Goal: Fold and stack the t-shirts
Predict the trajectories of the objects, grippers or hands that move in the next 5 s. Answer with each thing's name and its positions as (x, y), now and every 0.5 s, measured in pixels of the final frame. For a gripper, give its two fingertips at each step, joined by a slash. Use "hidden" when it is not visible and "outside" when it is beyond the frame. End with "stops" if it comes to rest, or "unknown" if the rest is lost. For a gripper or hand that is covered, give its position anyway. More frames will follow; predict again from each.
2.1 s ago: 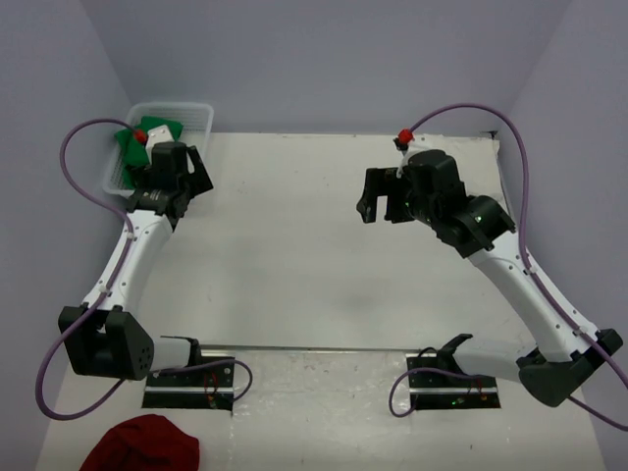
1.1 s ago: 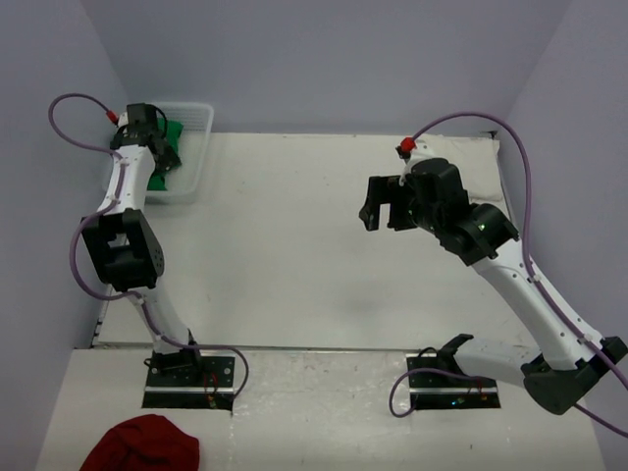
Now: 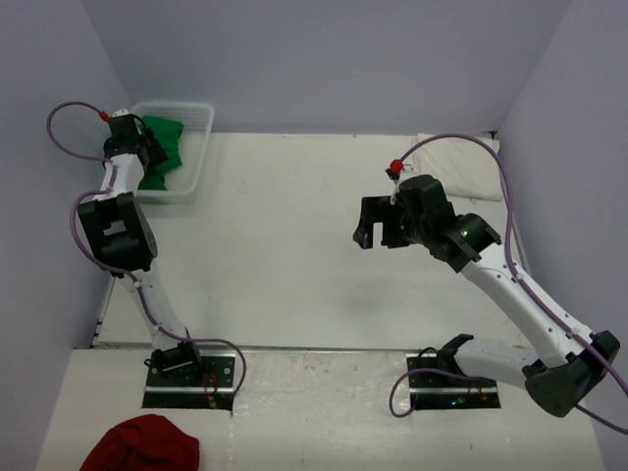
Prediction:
green t-shirt: (151, 150) (151, 150) (151, 150) (154, 149) (161, 145) (174, 117) (218, 128) (272, 153) (294, 199) (278, 216) (276, 221)
robot's left gripper: (138, 169)/(160, 159) (145, 172)/(165, 163) (152, 166)/(154, 165) (152, 160)/(152, 160) (148, 95)/(148, 95) (166, 53)/(166, 53) outside (243, 20)/(243, 20) (243, 102)/(243, 102) (227, 141)/(251, 132) (220, 134)/(248, 128)
robot's right gripper: (355, 236)/(388, 232) (354, 240)/(388, 236) (353, 244)/(385, 240) (355, 241)/(387, 239) (382, 227)/(382, 227) (390, 226)/(390, 226) (398, 223)/(398, 223) (415, 205)/(415, 205) (421, 206)/(421, 206) (392, 225)/(404, 226) (323, 267)/(337, 264)

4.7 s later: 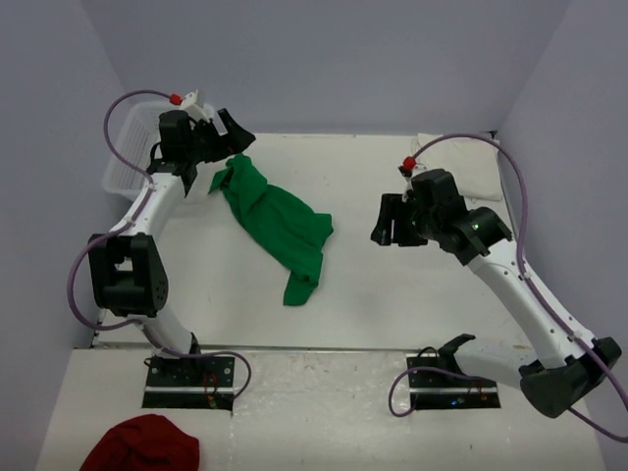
robot's left gripper: (230, 145)/(254, 137) (217, 142)/(246, 136) (220, 172)/(249, 166) (223, 173)/(251, 168) (223, 168)/(251, 166) (225, 172)/(252, 170) (223, 188)/(250, 189) (223, 199)/(250, 201) (227, 206)/(253, 208) stops
robot's right gripper: (372, 236)/(392, 235) (312, 278)/(324, 274) (292, 311)/(306, 304) (280, 306)/(295, 298) (285, 304)/(296, 298) (287, 299)/(300, 293) (269, 309)/(287, 296) (274, 291)/(291, 283) (285, 282)/(304, 273) (286, 275)/(305, 267) (295, 302)/(311, 293)

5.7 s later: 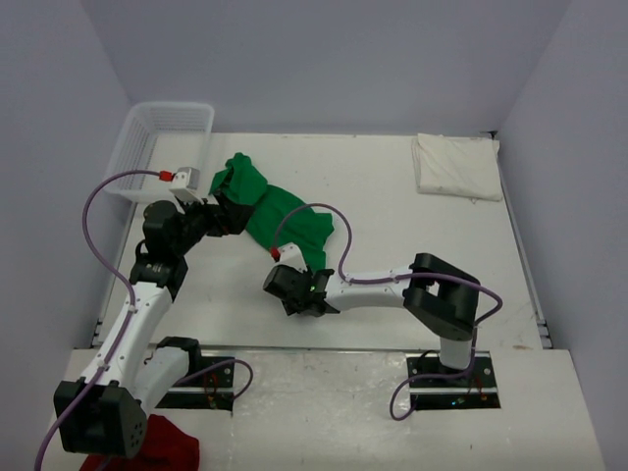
green t-shirt: (277, 221) (277, 221) (276, 218) (278, 214) (294, 220) (307, 227) (308, 227) (309, 228) (309, 228) (309, 226) (313, 207)
robot's left gripper: (227, 207)/(253, 207) (226, 205)/(252, 206) (220, 212)/(248, 209) (219, 208)/(247, 200) (223, 186)/(251, 177) (243, 193)/(268, 184) (246, 196)/(266, 190) (237, 209)/(253, 205) (239, 209)/(257, 205) (256, 213)/(256, 213) (242, 177)/(242, 177)
robot's right gripper: (291, 301)/(305, 295) (296, 297)/(300, 295) (312, 287)/(312, 287) (334, 250)/(334, 250) (379, 228)/(379, 228) (395, 216)/(395, 216) (394, 215)/(394, 215) (394, 219)/(394, 219) (394, 220)/(394, 220) (394, 221)/(394, 221) (399, 214)/(399, 214)

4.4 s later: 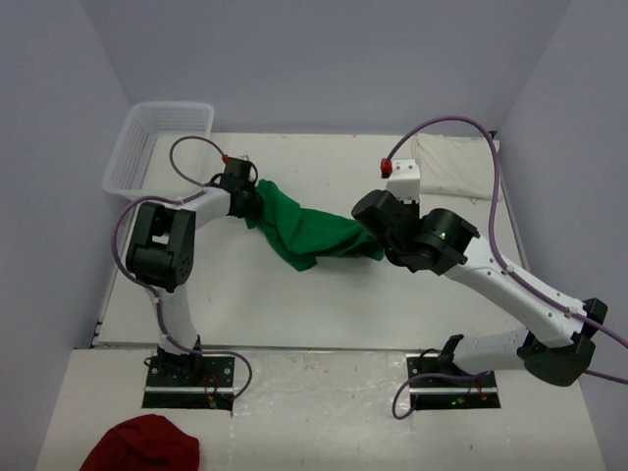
green t-shirt: (309, 228) (312, 209) (316, 191) (314, 209) (304, 228) (285, 233) (293, 255) (316, 250) (318, 253) stops
robot's left gripper: (255, 213)/(257, 213) (246, 185)/(246, 185) (209, 154)/(209, 154) (199, 168)/(199, 168) (210, 192)/(210, 192) (194, 192)/(194, 192) (206, 196)/(206, 196) (239, 210)/(239, 210) (248, 215)/(250, 214) (229, 205)/(260, 198) (227, 240)/(250, 235)
robot's right gripper: (394, 221)/(394, 221) (396, 217)/(396, 217) (470, 163)/(470, 163) (470, 161)/(470, 161) (449, 188)/(449, 188) (429, 229)/(429, 229) (442, 227)/(442, 227) (411, 208)/(411, 208) (402, 210)/(402, 210) (406, 206)/(406, 206) (403, 205)/(403, 205)

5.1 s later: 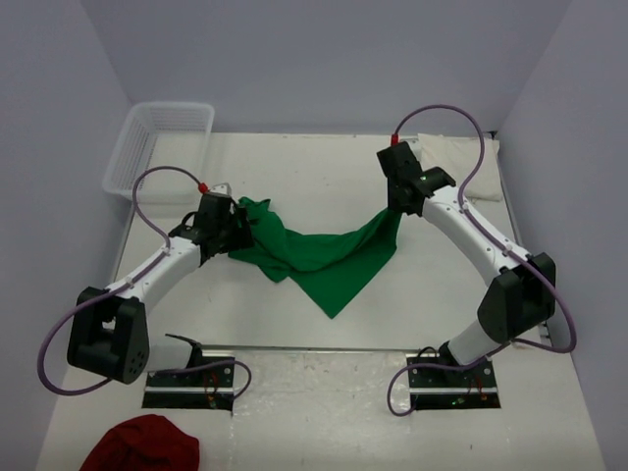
robot's left gripper: (227, 245)/(252, 240) (225, 253)/(246, 247) (236, 248)/(243, 246) (249, 226)/(249, 226) (258, 219)/(258, 219) (285, 221)/(300, 221) (242, 218)/(261, 215) (244, 244)/(251, 242) (251, 238)/(261, 235) (260, 237)/(270, 235) (265, 238)/(275, 237)

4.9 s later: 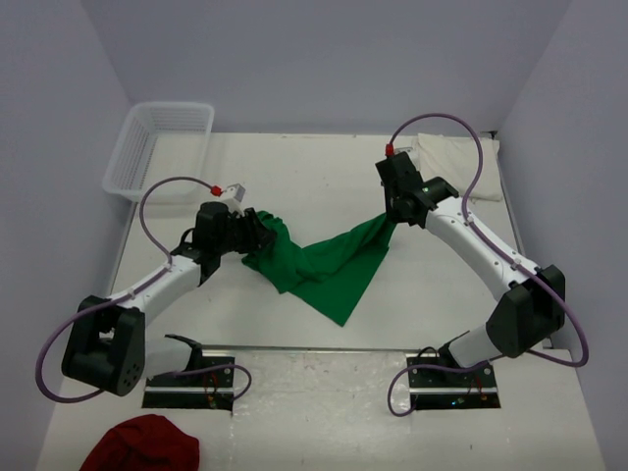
green t-shirt: (320, 261) (320, 261) (319, 261) (313, 251) (301, 231) (290, 218) (288, 230) (292, 248) (301, 254) (324, 171) (287, 196)
robot's left gripper: (265, 237)/(275, 236) (264, 240)/(272, 239) (263, 238)/(263, 238) (248, 212)/(248, 212) (209, 169)/(209, 169) (139, 136)/(139, 136) (118, 125)/(118, 125) (92, 136)/(92, 136) (156, 80)/(156, 80) (206, 81)/(206, 81) (89, 153)/(89, 153)
robot's right gripper: (400, 214)/(400, 214) (401, 214)/(401, 214) (401, 214)/(401, 214) (408, 210)/(408, 210) (432, 190)/(432, 190) (463, 162)/(463, 162) (505, 156)/(505, 156) (539, 177)/(539, 177) (476, 155)/(476, 155) (463, 132)/(463, 132) (527, 171)/(527, 171)

